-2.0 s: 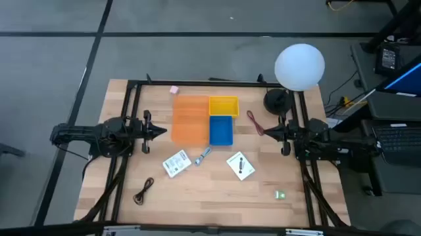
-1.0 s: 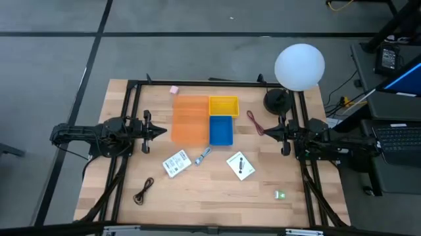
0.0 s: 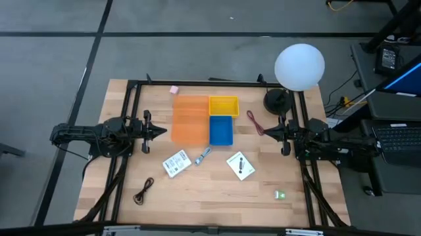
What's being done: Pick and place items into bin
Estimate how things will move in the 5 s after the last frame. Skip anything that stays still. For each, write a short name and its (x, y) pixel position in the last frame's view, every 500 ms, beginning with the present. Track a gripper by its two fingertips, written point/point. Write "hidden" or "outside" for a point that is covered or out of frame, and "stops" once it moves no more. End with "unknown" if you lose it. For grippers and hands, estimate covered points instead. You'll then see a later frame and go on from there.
robot's left gripper: (167, 131)/(167, 131) (167, 131)/(167, 131) (167, 131)/(167, 131) (167, 131)/(167, 131) (167, 131)/(167, 131) (167, 131)/(167, 131) (167, 131)/(167, 131) (167, 130)/(167, 130) (166, 123)/(166, 123) (166, 124)/(166, 124) (165, 119)/(165, 119)
robot's right gripper: (264, 132)/(264, 132) (264, 132)/(264, 132) (264, 132)/(264, 132) (264, 132)/(264, 132) (264, 132)/(264, 132) (264, 132)/(264, 132) (264, 132)/(264, 132) (264, 131)/(264, 131) (264, 132)/(264, 132) (265, 129)/(265, 129) (264, 120)/(264, 120)

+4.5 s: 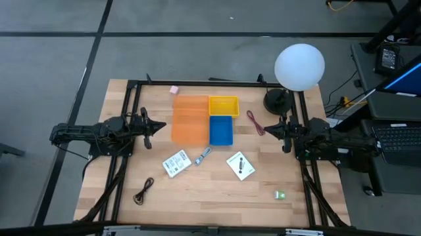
red coiled cable: (255, 123) (255, 123) (255, 123) (255, 123) (255, 123) (255, 123) (255, 123) (255, 123) (256, 124) (256, 122) (248, 114)
robot's left gripper: (166, 124)/(166, 124) (165, 119)/(165, 119) (167, 116)/(167, 116) (170, 121)/(170, 121) (168, 116)/(168, 116) stops
robot's right gripper: (265, 129)/(265, 129) (264, 120)/(264, 120) (261, 116)/(261, 116) (262, 121)/(262, 121) (260, 126)/(262, 124) (257, 128)/(263, 123) (254, 127)/(260, 122) (255, 128)/(260, 123) (257, 128)/(258, 127) (259, 126)/(259, 126) (252, 117)/(252, 117)

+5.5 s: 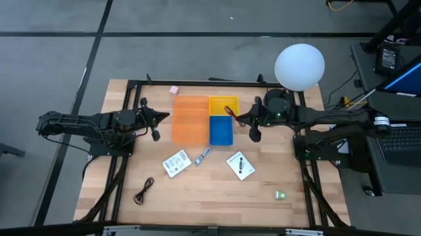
red coiled cable: (234, 116) (223, 120) (217, 121) (215, 121) (214, 122) (214, 129) (211, 127) (199, 115) (191, 109) (192, 113) (192, 117)
robot's left gripper: (170, 114)/(170, 114) (172, 116)/(173, 116) (179, 115)/(180, 118) (196, 119)/(197, 126) (210, 119)/(211, 127) (216, 126)/(215, 133) (214, 128)/(214, 128) (197, 112)/(198, 113) (191, 108)/(191, 109) (192, 110)/(193, 110) (192, 112)/(192, 114)
robot's right gripper: (236, 119)/(236, 119) (223, 122)/(223, 122) (217, 123)/(217, 123) (217, 122)/(217, 122) (214, 127)/(214, 127) (213, 130)/(213, 130) (213, 130)/(213, 130) (217, 128)/(216, 125) (228, 120)/(228, 120) stops

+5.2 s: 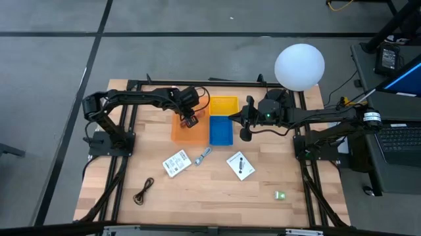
robot's left gripper: (192, 112)/(193, 114) (191, 110)/(192, 112) (187, 103)/(188, 105) (182, 106)/(182, 107) (172, 89)/(173, 90) (169, 84)/(170, 85) (170, 77)/(172, 78) (171, 71)/(172, 72) (168, 73)/(172, 75) (170, 78)/(177, 84) (169, 82)/(176, 87)
robot's right gripper: (229, 118)/(229, 117) (229, 118)/(229, 117) (229, 118)/(229, 118) (231, 122)/(231, 121) (231, 124)/(231, 124) (229, 118)/(229, 118) (231, 107)/(231, 107) stops

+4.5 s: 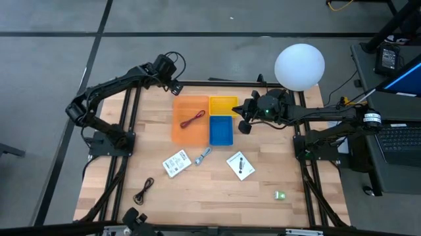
pink cube charger: hidden hidden hidden hidden hidden hidden hidden hidden hidden (169, 75) (175, 100)
robot's left gripper: (170, 78)/(177, 84) (169, 82)/(176, 87) (170, 87)/(177, 91) (171, 88)/(178, 92) (172, 90)/(178, 93) (172, 89)/(177, 92) (172, 90)/(178, 92) (172, 87)/(177, 90) (168, 78)/(173, 81) (165, 74)/(170, 79) (175, 97)/(176, 104)

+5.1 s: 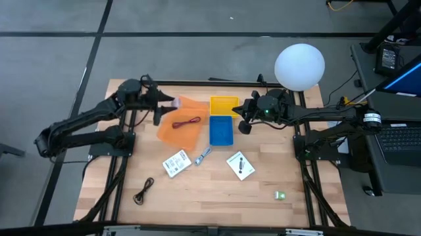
pink cube charger: (176, 103) (182, 107) (194, 106) (206, 105) (218, 104) (219, 104) (219, 104) (219, 106) (218, 108) stops
robot's left gripper: (176, 101)/(177, 108) (182, 103)/(182, 111) (194, 102)/(195, 109) (209, 105)/(210, 112) (218, 100)/(218, 107) (218, 98)/(219, 105) (219, 100)/(220, 107) (220, 101)/(220, 108) (212, 97)/(213, 103) (188, 103)/(188, 104) (170, 115)/(170, 115)

